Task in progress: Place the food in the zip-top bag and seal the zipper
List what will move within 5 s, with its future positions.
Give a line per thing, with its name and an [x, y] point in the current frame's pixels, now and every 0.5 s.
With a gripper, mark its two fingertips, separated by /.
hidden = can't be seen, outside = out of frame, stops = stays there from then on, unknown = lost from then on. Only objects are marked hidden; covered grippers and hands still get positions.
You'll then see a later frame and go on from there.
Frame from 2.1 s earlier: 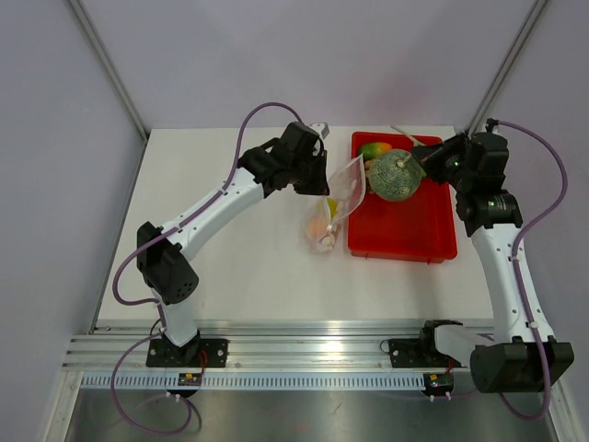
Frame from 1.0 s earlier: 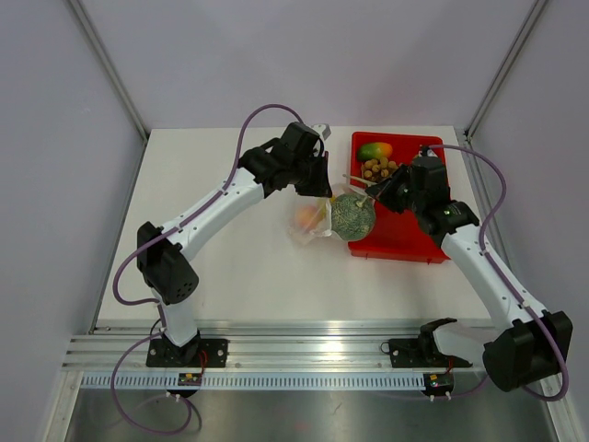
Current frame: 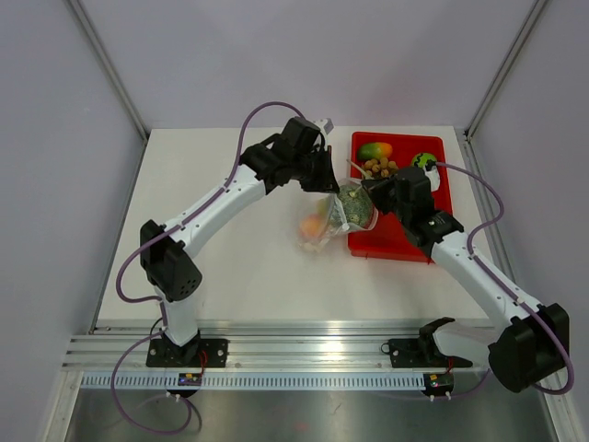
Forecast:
green netted melon with stem: [352, 205] [334, 216] [333, 210] [332, 208] [328, 204] [320, 189] [295, 201] [304, 204] [307, 214] [307, 218] [307, 219]
clear zip-top bag with white dots: [335, 215] [324, 212] [324, 208] [324, 206] [321, 203] [318, 189] [298, 197] [306, 200] [306, 212] stops
orange peach: [312, 227] [300, 215] [302, 212] [303, 209] [302, 204] [301, 205] [274, 215] [284, 211] stops
yellow fruit: [325, 209] hidden hidden hidden hidden hidden hidden hidden [306, 194] stops
robot's left gripper: [339, 190]/[339, 190] [338, 190]/[338, 190] [332, 181]/[332, 181] [331, 181]/[331, 181] [330, 181]/[330, 181] [303, 159]/[303, 159] [288, 175]/[288, 175] [292, 194]/[292, 194] [299, 191]/[299, 191] stops
robot's right gripper: [365, 183]/[365, 183] [354, 195]/[356, 199] [358, 190]/[368, 200] [351, 221]/[365, 230] [347, 227]/[356, 233] [342, 192]/[342, 192] [334, 200]/[334, 200] [335, 204]/[335, 204] [340, 188]/[350, 190] [324, 210]/[337, 213] [323, 213]/[323, 213]

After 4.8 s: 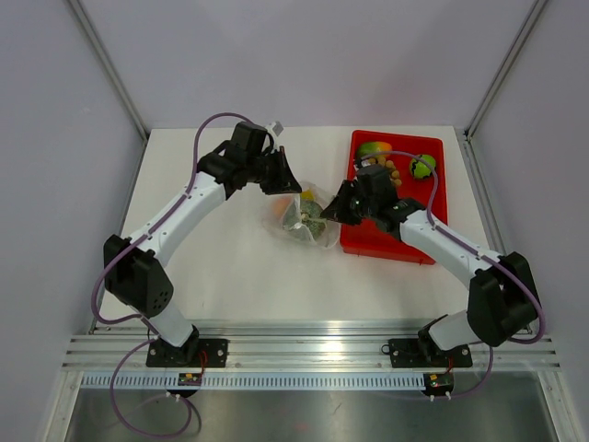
green netted melon with stem: [306, 220] [309, 219] [310, 220] [314, 223] [318, 224] [321, 222] [319, 219] [313, 189] [306, 209] [303, 216] [302, 216]
clear zip-top bag with white dots: [303, 216] [307, 215] [309, 217] [310, 220] [314, 222] [316, 218] [314, 213] [309, 186] [302, 210] [295, 217] [292, 216]
orange peach: [282, 207] [285, 215] [286, 215] [288, 214] [287, 227] [289, 226] [291, 224] [308, 221] [289, 241] [276, 238] [268, 230]
yellow fruit: [306, 196] [310, 198] [312, 199] [315, 202] [302, 210] hidden hidden hidden hidden hidden [276, 206]
robot's left gripper: [301, 189]/[301, 189] [307, 195]/[307, 195] [311, 197]/[311, 197] [313, 199]/[313, 199] [316, 193]/[316, 193] [314, 187]/[314, 187] [311, 186]/[311, 186] [281, 158]/[281, 158] [280, 186]/[280, 186] [283, 166]/[283, 166] [297, 190]/[297, 190]
robot's right gripper: [323, 215]/[325, 215] [323, 207]/[323, 207] [323, 212]/[323, 212] [326, 216]/[326, 216] [321, 198]/[331, 207] [343, 198]/[362, 209] [345, 233]/[345, 233] [321, 180]/[321, 180] [319, 203]/[319, 203] [319, 183]/[319, 183] [320, 207]/[323, 208]

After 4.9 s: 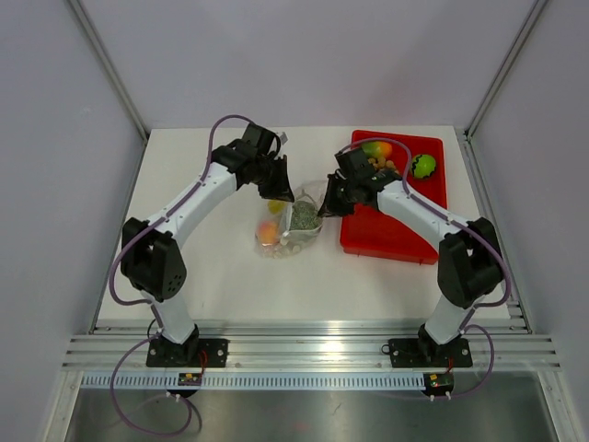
green netted melon with stem: [302, 220] [304, 206] [304, 214] [305, 217] [304, 218] [301, 223] [301, 230] [303, 231] [304, 231] [304, 231] [300, 238]
clear zip-top bag with white dots: [291, 221] [295, 203] [296, 210] [298, 213] [296, 213] [295, 218] [296, 225] [299, 228] stops
robot's left gripper: [294, 199]/[294, 199] [297, 179]/[297, 179] [291, 164]/[291, 164] [298, 185]/[298, 185] [294, 181]/[294, 181] [295, 194]/[295, 194] [300, 202]/[305, 203] [293, 214]/[311, 221] [294, 223]/[306, 228] [291, 226]/[302, 231] [295, 226]/[296, 226]
robot's right gripper: [320, 214]/[320, 214] [324, 200]/[324, 200] [325, 187]/[325, 187] [326, 212]/[326, 212] [326, 224]/[326, 224] [326, 220]/[335, 221] [335, 204]/[352, 206] [338, 219]/[357, 222] [358, 214]/[376, 220] stops

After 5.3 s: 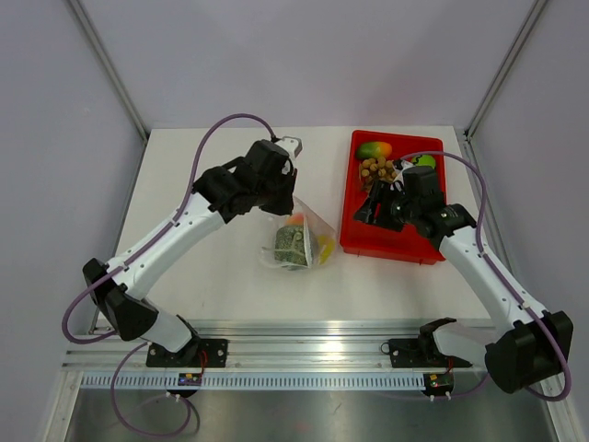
green netted melon with stem: [295, 247] [303, 239] [302, 242] [308, 241] [305, 238] [310, 231] stops
clear zip-top bag with white dots: [299, 237] [304, 233] [302, 234] [304, 233] [303, 232] [306, 227] [307, 226] [307, 225] [308, 225] [308, 224] [312, 221]
orange peach: [296, 223] [294, 218] [298, 220] [300, 222] hidden [282, 219] stops
yellow fruit: [325, 248] [318, 225] [323, 235] hidden [315, 218] [309, 207] stops
robot's left gripper: [293, 206]/[293, 206] [301, 207]/[301, 207] [302, 205]/[302, 205] [304, 206]/[304, 206] [273, 206]/[302, 216] [246, 228]/[269, 247] [272, 232]/[285, 254] [284, 236]/[292, 252] [282, 230]/[291, 246] [283, 224]/[292, 239] [290, 232]/[290, 232]
robot's right gripper: [355, 216]/[371, 220] [338, 225]/[355, 221] [332, 234]/[349, 221] [322, 227]/[328, 223] [324, 205]/[324, 205] [321, 201]/[321, 201] stops

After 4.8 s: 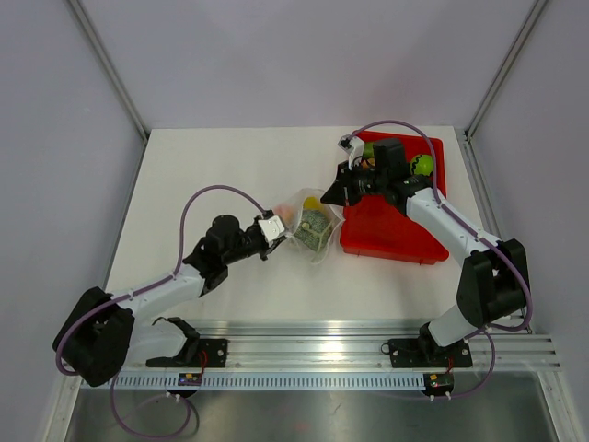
green netted melon with stem: [311, 230] [312, 225] [310, 230] [311, 233] [312, 235] [312, 237] [311, 239] [311, 243] [311, 243] [310, 243] [305, 244]
clear zip-top bag with white dots: [308, 224] [317, 218] [318, 227] [318, 231] [318, 234] [317, 237] [316, 239] [316, 243] [315, 242] [314, 242] [305, 242]
orange peach: [283, 215] [286, 216] [284, 230] [283, 233] [283, 235] [282, 237] [280, 238] [283, 244] [280, 243] [281, 243] [275, 240]
robot's left gripper: [289, 232]/[291, 234] [289, 227]/[289, 227] [290, 222]/[290, 222] [289, 221]/[289, 221] [289, 221]/[289, 221] [290, 221]/[290, 221] [287, 219]/[288, 223] [286, 225]/[288, 234] [292, 230]/[292, 230] [288, 231]/[288, 231] [277, 222]/[277, 222]
robot's right gripper: [322, 199]/[322, 199] [323, 197]/[334, 191] [313, 191]/[326, 175] [297, 219]/[304, 202] [286, 229]/[290, 214] [283, 220]/[284, 217] [283, 220]/[284, 219] [289, 229]/[289, 227] [290, 230]/[290, 228] [292, 230]/[293, 228] [304, 235]/[305, 233]

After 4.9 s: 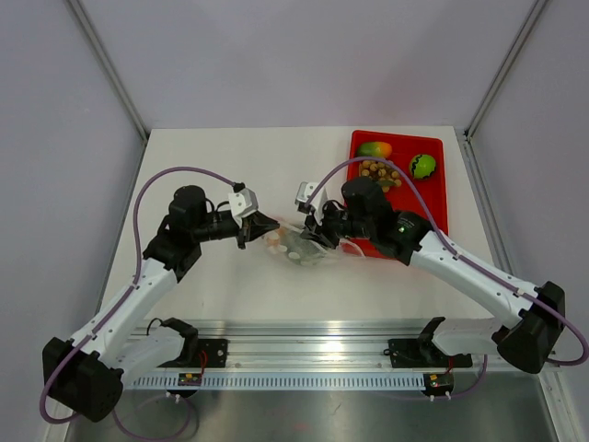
green netted melon with stem: [305, 244] [305, 247] [305, 247] [306, 246] [304, 245] [302, 243] [292, 242] [281, 242] [277, 233] [281, 199] [291, 202]
clear zip-top bag with white dots: [306, 241] [299, 246] [298, 246] [299, 245] [299, 243] [299, 241] [287, 237] [272, 233] [270, 223] [273, 193] [284, 200]
orange peach: [275, 239] [275, 244] [276, 246] [278, 247] [277, 244] [274, 238] [264, 237] [255, 239] [251, 230] hidden hidden
yellow fruit: hidden [293, 232] [293, 231] hidden hidden hidden hidden [284, 263] [280, 255] [296, 216] [314, 206]
robot's left gripper: [279, 224]/[279, 224] [256, 201]/[256, 201] [276, 211]/[284, 238] [293, 225]/[297, 247] [300, 242]/[300, 242] [282, 222]/[282, 222] [257, 204]/[257, 204] [242, 194]/[242, 194] [245, 190]/[245, 190] [232, 136]/[244, 143] [206, 133]/[238, 143]
robot's right gripper: [302, 233]/[303, 231] [317, 244]/[318, 243] [316, 244]/[317, 242] [313, 242]/[314, 240] [313, 240]/[313, 239] [306, 233]/[307, 232] [306, 232]/[306, 230] [322, 240]/[323, 239] [325, 239]/[325, 237] [309, 179]/[310, 178] [309, 219]/[331, 197]

